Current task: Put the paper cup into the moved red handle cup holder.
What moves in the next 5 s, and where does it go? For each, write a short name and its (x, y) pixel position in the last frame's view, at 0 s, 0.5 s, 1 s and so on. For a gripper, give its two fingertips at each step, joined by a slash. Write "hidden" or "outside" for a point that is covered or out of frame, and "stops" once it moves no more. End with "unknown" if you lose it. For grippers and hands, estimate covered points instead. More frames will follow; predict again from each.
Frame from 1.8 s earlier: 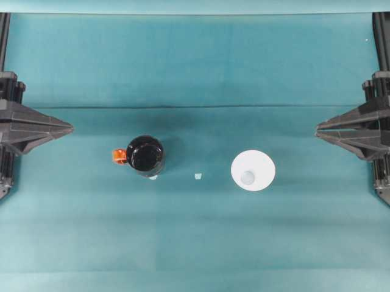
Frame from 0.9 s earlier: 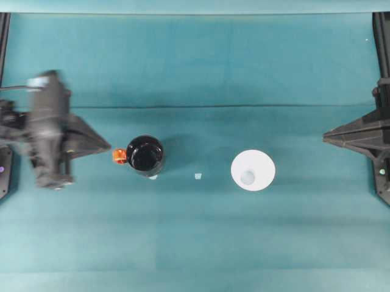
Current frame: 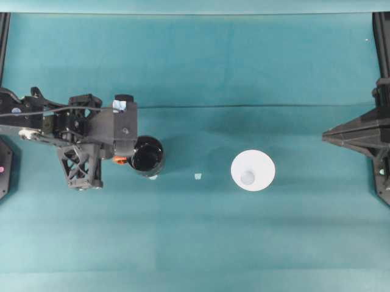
black cup holder with red handle: (143, 156) (143, 156) (143, 156) (143, 156) (143, 156) (147, 155) (170, 150) (190, 154) (193, 163) stops
robot's left gripper: (117, 154)/(117, 155) (120, 137)/(120, 169) (122, 136)/(123, 175) (129, 143)/(130, 180) (129, 153)/(130, 171) (129, 156)/(129, 166) (144, 144)/(145, 154) (175, 153)/(175, 163) (179, 165)/(179, 175) stops

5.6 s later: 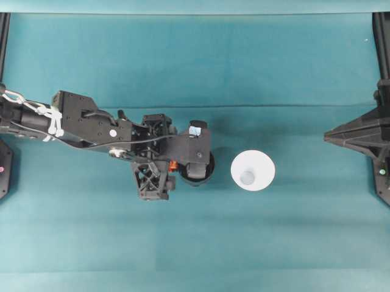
white paper cup: (253, 170) (253, 170) (253, 170) (253, 170) (253, 170) (253, 170) (253, 170) (253, 170) (252, 168) (253, 164) (239, 148)
robot's left gripper: (180, 153)/(178, 186) (178, 147)/(175, 184) (142, 141)/(137, 180) (139, 141)/(134, 180) (139, 141)/(134, 180) (139, 141)/(134, 180) (139, 142)/(135, 180) (140, 144)/(136, 182) (142, 144)/(138, 182) stops
robot's right gripper: (328, 136)/(328, 136) (328, 137)/(328, 136) (326, 135)/(326, 134) (298, 142)/(299, 134) (266, 163)/(275, 120) (252, 168)/(261, 128) (251, 165)/(262, 128) (249, 166)/(258, 136) (254, 155)/(254, 155) (258, 152)/(258, 151) (242, 131)/(242, 131)

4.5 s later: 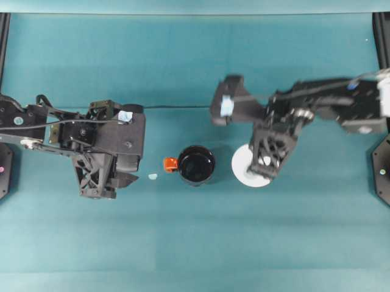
white paper cup: (253, 165) (239, 148) (211, 148) (201, 161) (199, 164) stops
robot's left gripper: (143, 144)/(139, 182) (143, 144)/(139, 182) (140, 144)/(136, 182) (138, 145)/(133, 182) (133, 145)/(128, 182) (132, 143)/(129, 180) (132, 143)/(128, 180) (129, 142)/(128, 179) (128, 141)/(126, 179) (124, 139)/(122, 177) (124, 140)/(121, 178)
robot's right gripper: (258, 153)/(258, 152) (242, 131)/(242, 131) (213, 129)/(213, 129) (202, 145)/(202, 145) (202, 147)/(202, 147) (201, 148)/(201, 145) (193, 168)/(204, 132) (190, 160)/(200, 122) (207, 156)/(214, 113) (233, 156)/(239, 111) (244, 156)/(249, 111)

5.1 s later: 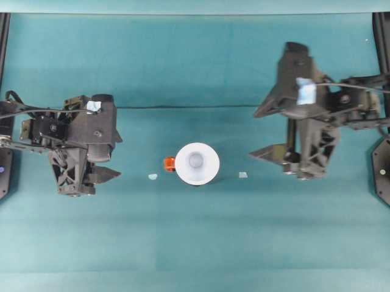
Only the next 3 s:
robot's right gripper: (249, 156)/(254, 111) (262, 156)/(266, 110) stops

